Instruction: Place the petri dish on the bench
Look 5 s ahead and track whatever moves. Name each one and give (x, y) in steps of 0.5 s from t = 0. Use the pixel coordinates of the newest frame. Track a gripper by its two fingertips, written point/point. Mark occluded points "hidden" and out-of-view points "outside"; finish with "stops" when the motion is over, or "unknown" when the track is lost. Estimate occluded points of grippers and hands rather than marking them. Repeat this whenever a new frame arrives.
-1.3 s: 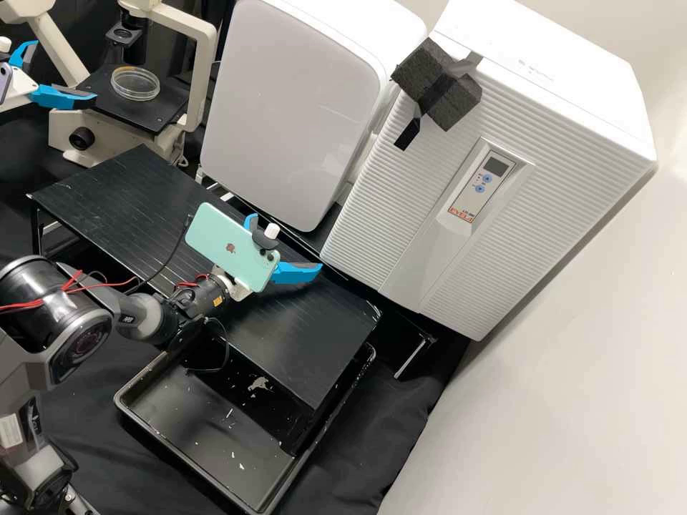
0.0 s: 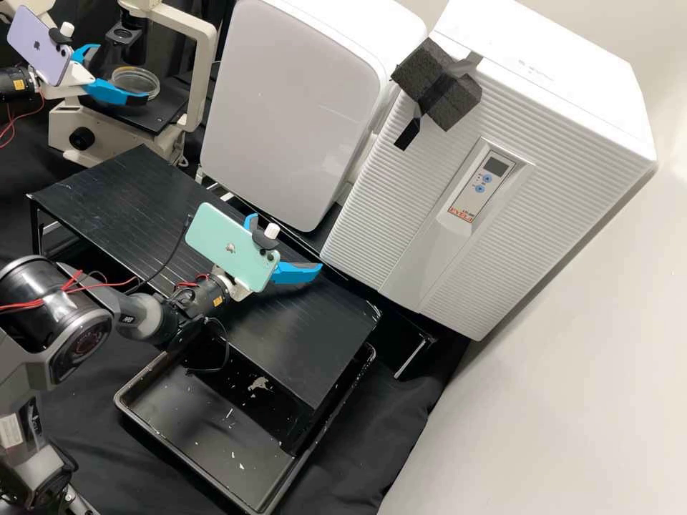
clear petri dish: (135, 83) (135, 83) (135, 83) (135, 83) (135, 82) (135, 82) (133, 82) (121, 88) (137, 123) (168, 177) (194, 225)
left gripper: (100, 45)/(148, 98) (111, 56)/(159, 100) (114, 55)/(162, 99) (114, 55)/(162, 99) (115, 57)/(161, 98) (119, 59)/(159, 96) (121, 62)/(156, 95) (111, 65)/(145, 100) (135, 97)/(154, 141) (176, 150)/(179, 199) (211, 199)/(204, 249)

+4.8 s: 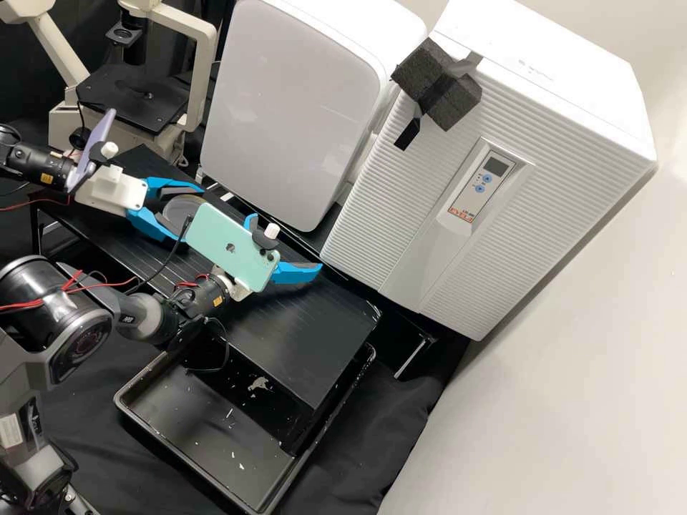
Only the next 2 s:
clear petri dish: (188, 217) (204, 238) stops
left gripper: (204, 191)/(198, 241) (221, 210)/(213, 261) (220, 205)/(209, 259) (201, 185)/(191, 251) (175, 164)/(167, 240)

